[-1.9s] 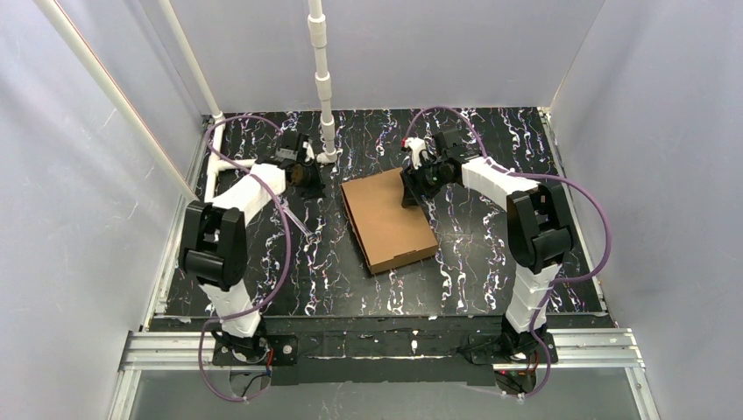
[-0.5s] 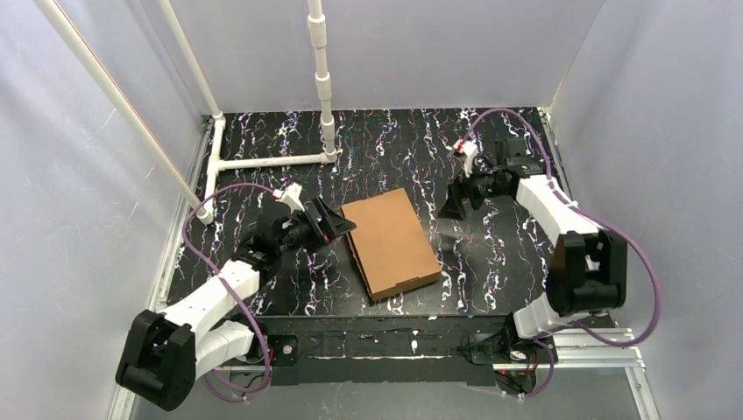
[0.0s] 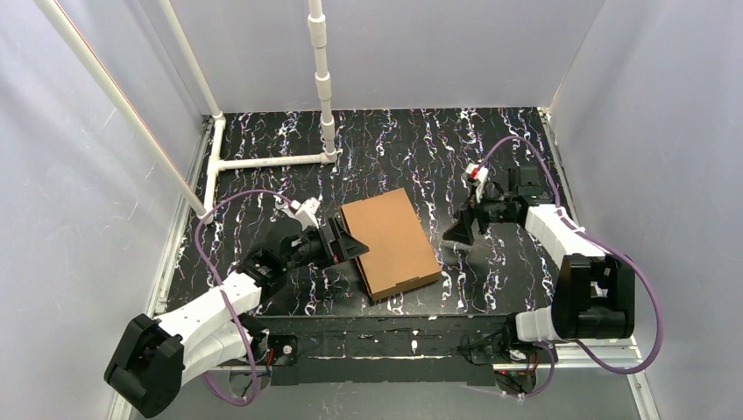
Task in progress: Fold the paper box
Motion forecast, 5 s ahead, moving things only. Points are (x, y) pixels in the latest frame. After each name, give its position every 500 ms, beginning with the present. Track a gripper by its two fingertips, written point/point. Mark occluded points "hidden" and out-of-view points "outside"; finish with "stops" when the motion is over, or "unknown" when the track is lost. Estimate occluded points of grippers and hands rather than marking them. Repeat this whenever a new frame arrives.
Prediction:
brown cardboard box: (390, 244) (390, 244) (390, 244) (390, 244) (390, 244) (390, 244) (391, 244) (394, 242) (396, 232) (397, 222) (390, 237)
robot's left gripper: (347, 254)/(367, 247) (350, 249)/(369, 245) (352, 252)/(370, 250) (351, 253)/(367, 251) (336, 264)/(352, 251) (341, 263)/(364, 248) (356, 257)/(365, 251) (365, 253)/(369, 250) (372, 246)/(376, 243) (369, 248)/(372, 245) (358, 256)/(361, 254)
robot's right gripper: (443, 234)/(454, 216) (487, 241)/(502, 223) (502, 248)/(518, 235) (475, 237)/(486, 218) (440, 235)/(454, 223) (420, 236)/(433, 229) (419, 235)/(427, 230) (423, 231)/(428, 227) (422, 211)/(428, 206) (405, 209)/(410, 201) (389, 250)/(388, 237)

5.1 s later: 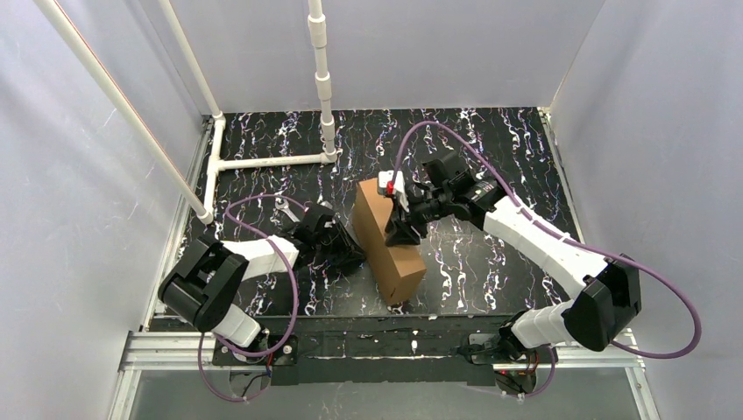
robot's left gripper: (360, 255)/(364, 252) (353, 252)/(356, 250) (351, 251)/(353, 249) (350, 262)/(350, 262) (341, 272)/(354, 260) (345, 271)/(355, 264) (348, 268)/(357, 262) (349, 266)/(357, 261) (346, 268)/(354, 265) (335, 262)/(339, 260) (368, 254)/(371, 252)
robot's right gripper: (386, 243)/(386, 231) (410, 260)/(405, 242) (431, 227)/(437, 217) (431, 232)/(435, 225) (438, 243)/(443, 230) (440, 245)/(445, 232) (440, 246)/(445, 233) (440, 248)/(444, 235) (441, 247)/(445, 235) (436, 224)/(437, 222) (413, 232)/(414, 231)

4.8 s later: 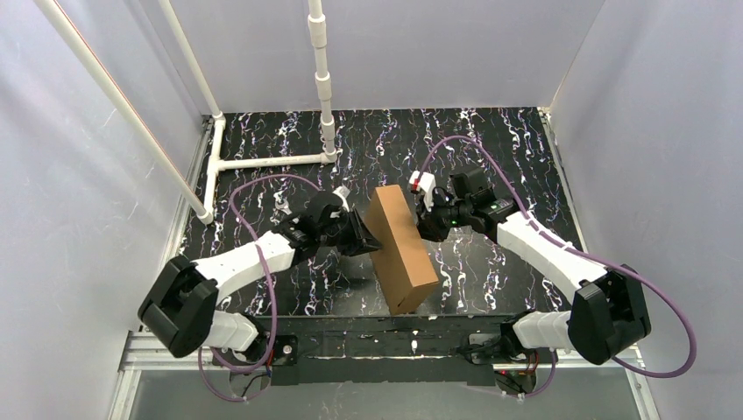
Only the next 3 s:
brown cardboard box: (401, 249) (400, 234) (389, 229) (385, 233) stops
robot's left gripper: (378, 246)/(381, 245) (395, 223)/(398, 222) (346, 224)/(350, 222) (307, 219)/(335, 215) (285, 227)/(314, 232) (285, 238)/(311, 244) (289, 245)/(313, 250)
robot's right gripper: (412, 234)/(413, 232) (418, 214)/(419, 213) (406, 218)/(406, 217) (453, 216)/(471, 192) (491, 185)/(521, 171) (499, 189)/(532, 180) (499, 189)/(532, 180)

